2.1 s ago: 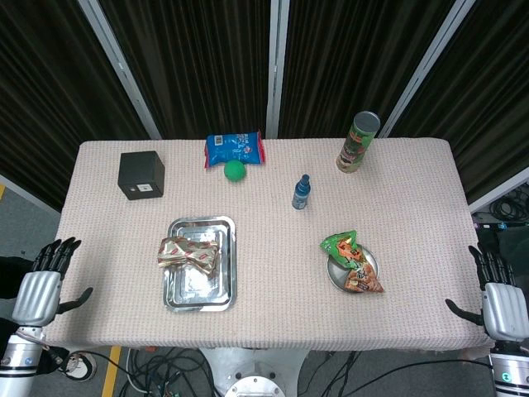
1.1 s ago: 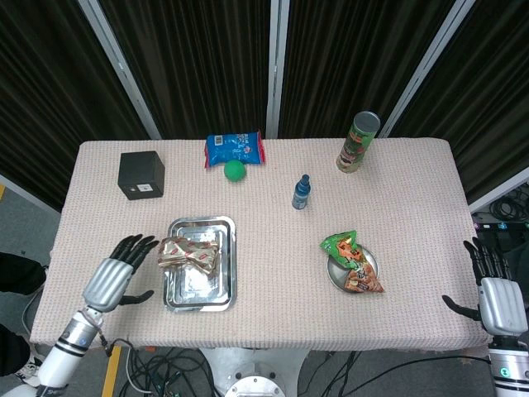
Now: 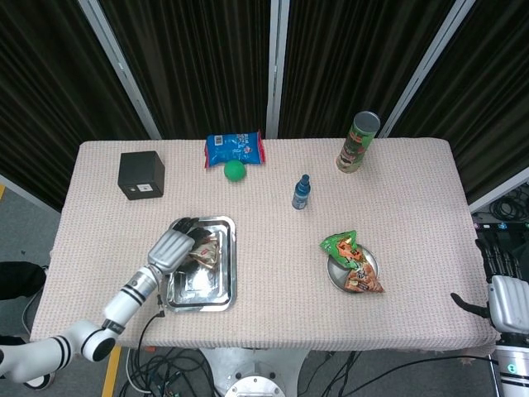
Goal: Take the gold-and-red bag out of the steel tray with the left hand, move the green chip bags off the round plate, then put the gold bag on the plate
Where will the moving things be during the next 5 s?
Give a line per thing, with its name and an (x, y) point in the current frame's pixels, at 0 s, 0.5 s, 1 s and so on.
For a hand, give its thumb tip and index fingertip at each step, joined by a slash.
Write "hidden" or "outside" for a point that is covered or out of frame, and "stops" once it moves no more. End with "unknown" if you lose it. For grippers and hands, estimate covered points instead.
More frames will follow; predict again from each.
gold-and-red snack bag: (191, 251) (195, 249) (233, 236) (263, 230) (263, 235) stops
green-and-orange chip bags: (353, 262) (353, 262) (353, 262) (353, 262) (353, 262) (353, 262) (353, 264) (349, 273) (317, 272) (276, 279) (274, 281)
left robot hand: (191, 265)/(210, 233) (197, 261)/(208, 237) (234, 247)/(248, 224) (262, 240)/(278, 213) (226, 253)/(249, 207) (140, 268)/(145, 215) (96, 287)/(89, 233) (85, 295)/(74, 241) (78, 298)/(63, 244) (74, 301)/(56, 248) (74, 300)/(55, 247)
right robot hand: (450, 294)/(476, 240) (452, 294)/(478, 240) (455, 293)/(480, 240) (452, 293)/(477, 239) (433, 291)/(451, 237) (380, 288)/(382, 233) (347, 286)/(344, 240) (341, 274)/(337, 251) (309, 273)/(302, 249) (269, 279)/(258, 250) (278, 273)/(260, 220)

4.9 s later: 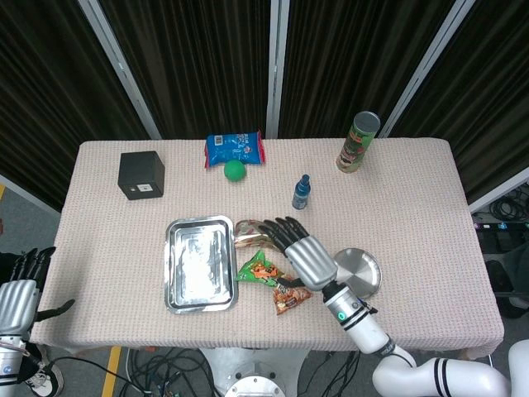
gold-and-red snack bag: (263, 235) (263, 235) (263, 234) (276, 232) (330, 252) (348, 266) (345, 270) stops
green-and-orange chip bags: (274, 281) (274, 281) (274, 281) (274, 281) (274, 281) (274, 281) (274, 281) (274, 281) (274, 281) (271, 283) (263, 287)
left robot hand: (74, 300)/(55, 247) (74, 301)/(55, 248) (72, 302)/(53, 249) (75, 301)/(57, 248) (85, 299)/(69, 246) (90, 299)/(78, 245) (114, 305)/(115, 251) (205, 308)/(231, 261) (260, 310)/(293, 273) (266, 301)/(289, 275) (261, 292)/(274, 275)
right robot hand: (277, 280)/(260, 227) (277, 250)/(258, 202) (266, 247)/(252, 212) (281, 242)/(274, 215) (336, 265)/(330, 237) (355, 278)/(345, 236) (369, 265)/(372, 207) (419, 244)/(446, 183) (441, 246)/(475, 187) (450, 248)/(487, 191) (449, 248)/(485, 191)

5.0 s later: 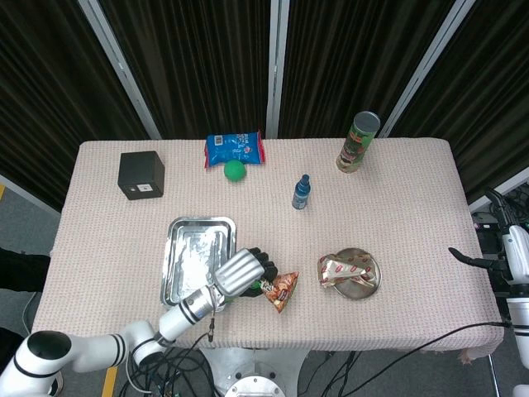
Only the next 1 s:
green-and-orange chip bags: (263, 287) (203, 258) (193, 261)
left robot hand: (261, 292)/(274, 275) (201, 265)/(212, 247) (179, 272)/(193, 224)
right robot hand: (449, 248)/(485, 191) (437, 248)/(470, 189) (436, 257)/(465, 198)

